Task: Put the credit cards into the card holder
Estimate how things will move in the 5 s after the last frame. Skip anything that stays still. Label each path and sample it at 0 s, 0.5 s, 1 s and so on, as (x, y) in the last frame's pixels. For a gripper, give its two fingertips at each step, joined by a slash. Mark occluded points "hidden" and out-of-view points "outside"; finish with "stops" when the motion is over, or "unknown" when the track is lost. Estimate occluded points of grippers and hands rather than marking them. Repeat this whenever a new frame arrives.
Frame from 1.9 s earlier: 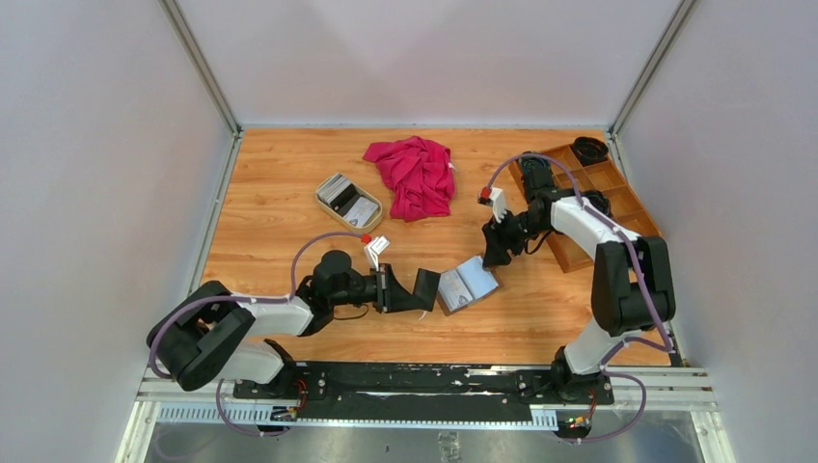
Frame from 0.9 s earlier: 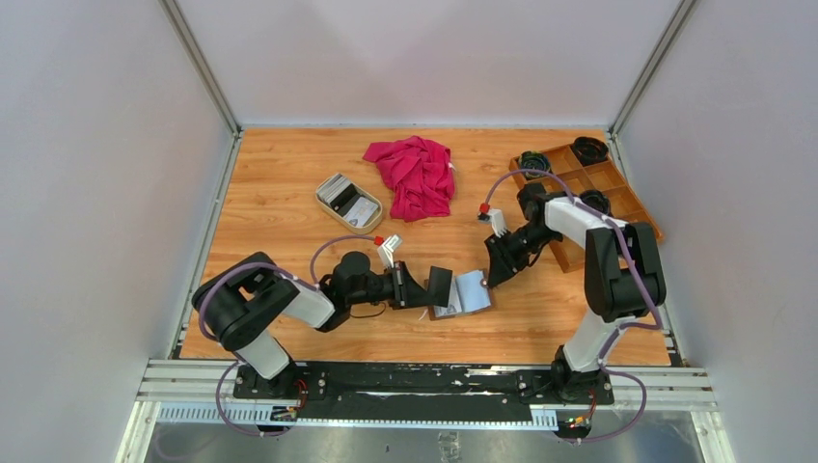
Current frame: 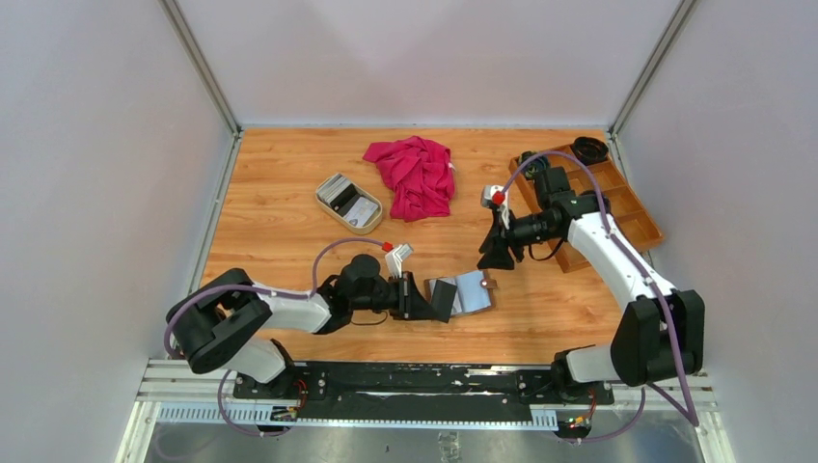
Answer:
black credit card: (442, 301) (447, 307) (449, 308) (449, 308) (447, 306) (445, 303) (448, 302) (451, 295) (455, 293) stops
robot's left gripper: (439, 316)/(439, 316) (444, 321)/(444, 321) (445, 322)/(445, 322) (446, 322)/(446, 322) (444, 318)/(444, 318) (441, 316)/(441, 316) (446, 313)/(446, 313) (448, 306)/(448, 306) (454, 305)/(454, 305) (457, 304)/(457, 304) (463, 305)/(463, 305)
robot's right gripper: (478, 265)/(479, 252) (478, 275)/(479, 263) (477, 291)/(476, 278) (478, 291)/(477, 281) (479, 296)/(479, 288) stops

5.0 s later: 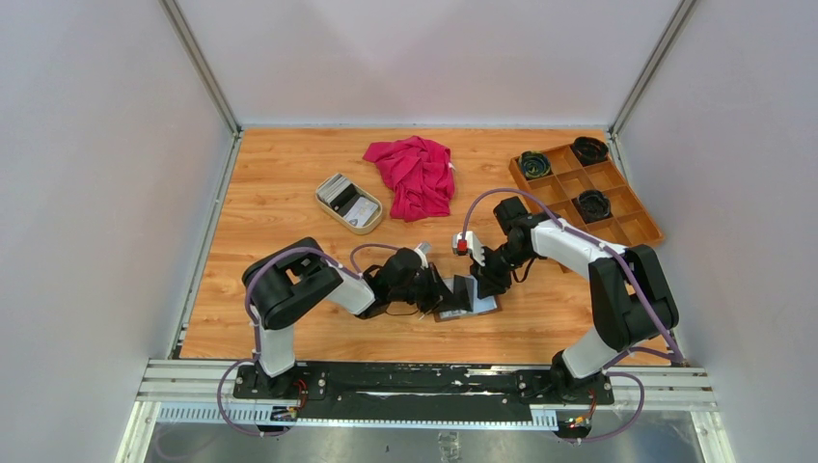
robot's right gripper: (478, 297)/(478, 291) (478, 298)/(478, 292) (478, 299)/(478, 294) (489, 287)/(490, 282) (503, 289)/(504, 285) (498, 300)/(498, 297) (498, 300)/(499, 296) (484, 279)/(485, 273) (448, 275)/(450, 273) (439, 292)/(440, 290) (452, 290)/(453, 288)

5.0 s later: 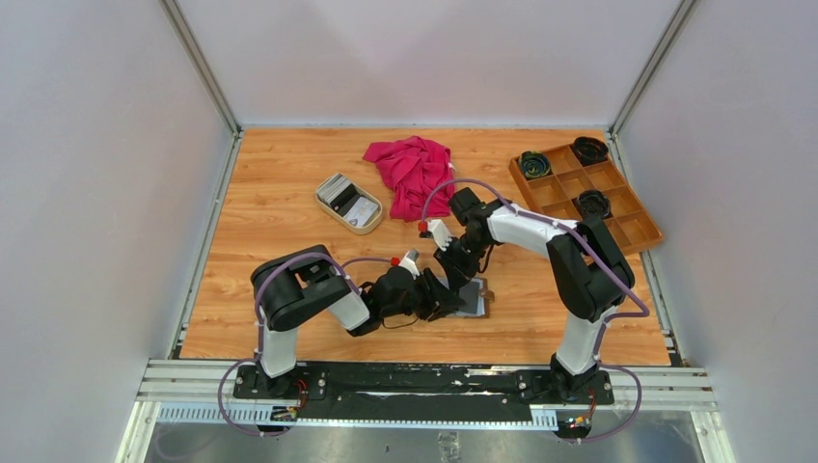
robot's left gripper: (458, 307)/(464, 301) (458, 307)/(464, 301) (456, 307)/(463, 302) (447, 305)/(458, 301) (440, 305)/(452, 303) (436, 300)/(449, 300) (439, 293)/(450, 299) (438, 297)/(449, 304) (443, 307)/(452, 313) (443, 290)/(453, 297) (397, 250)/(426, 266)
robot's right gripper: (452, 290)/(453, 288) (462, 294)/(463, 292) (471, 278)/(472, 275) (473, 276)/(473, 273) (472, 276)/(472, 273) (471, 279)/(472, 276) (471, 279)/(471, 276) (471, 279)/(471, 276) (471, 279)/(471, 276) (475, 278)/(475, 273) (477, 305)/(472, 289)

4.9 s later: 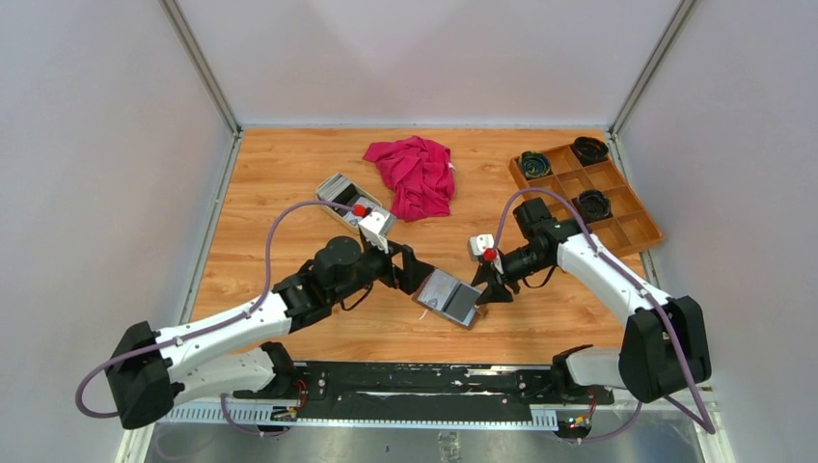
black credit card: (461, 303) (462, 303) (461, 297) (453, 276) (449, 263) stops
brown card holder with clear sleeves: (450, 298) (450, 297) (450, 293) (443, 278) (440, 269) stops
robot's left gripper: (403, 248)/(432, 265) (410, 277)/(429, 288) (415, 278)/(429, 285) (420, 284)/(433, 290) (425, 280)/(435, 283) (429, 274)/(434, 274) stops
robot's right gripper: (476, 302)/(472, 286) (479, 328)/(474, 321) (475, 343)/(475, 343) (484, 283)/(484, 282) (455, 266)/(460, 250) (454, 269)/(463, 263) (454, 273)/(462, 268) (454, 275)/(462, 272) (454, 273)/(461, 272) (450, 271)/(456, 271) (450, 271)/(454, 271)

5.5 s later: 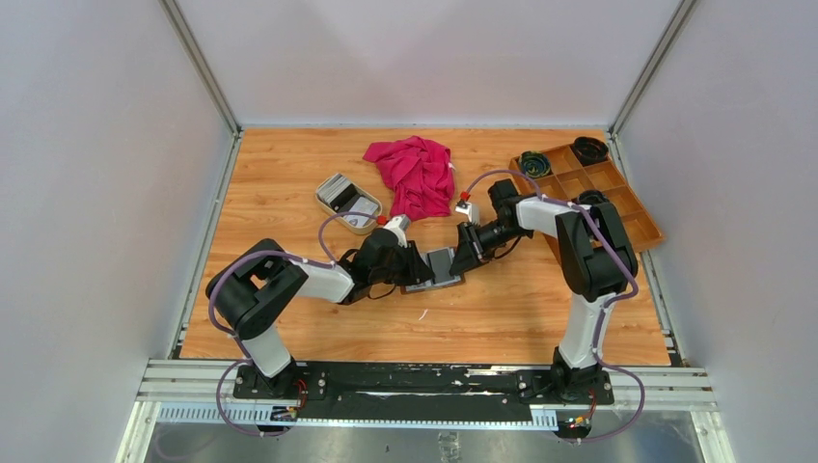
black credit card: (441, 265) (440, 265) (441, 265) (439, 264) (437, 263) (432, 262) (427, 262) (420, 263) (413, 266) stops
robot's left gripper: (429, 273)/(433, 273) (429, 273)/(433, 273) (430, 274)/(434, 274) (428, 273)/(442, 271) (428, 269)/(444, 264) (429, 265)/(444, 260) (428, 263)/(441, 256) (424, 264)/(433, 259) (418, 265)/(427, 260) (402, 261)/(413, 258) (356, 221)/(389, 224)
robot's right gripper: (450, 272)/(454, 273) (451, 270)/(456, 270) (450, 273)/(453, 273) (446, 273)/(448, 274) (443, 268)/(445, 269) (437, 272)/(439, 273) (431, 275)/(433, 275) (427, 277)/(430, 277) (435, 273)/(437, 273) (439, 274)/(442, 273) (446, 259)/(449, 255)

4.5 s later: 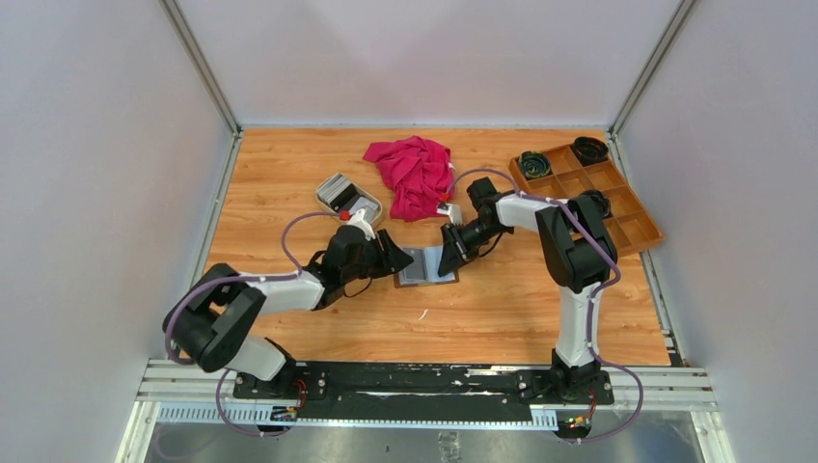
robot's left gripper: (400, 260)/(411, 258) (352, 218)/(387, 222) (325, 176)/(361, 186) (329, 173)/(355, 190) (323, 177)/(346, 194) (326, 180)/(343, 193) (323, 178)/(340, 190) (329, 183)/(336, 188) (333, 187)/(335, 188) (338, 183)/(338, 183) (343, 185)/(343, 185)
robot's right gripper: (440, 274)/(443, 273) (446, 256)/(449, 253) (447, 229)/(449, 215) (452, 250)/(452, 237) (451, 253)/(451, 242) (451, 254)/(451, 243) (451, 256)/(451, 246) stops

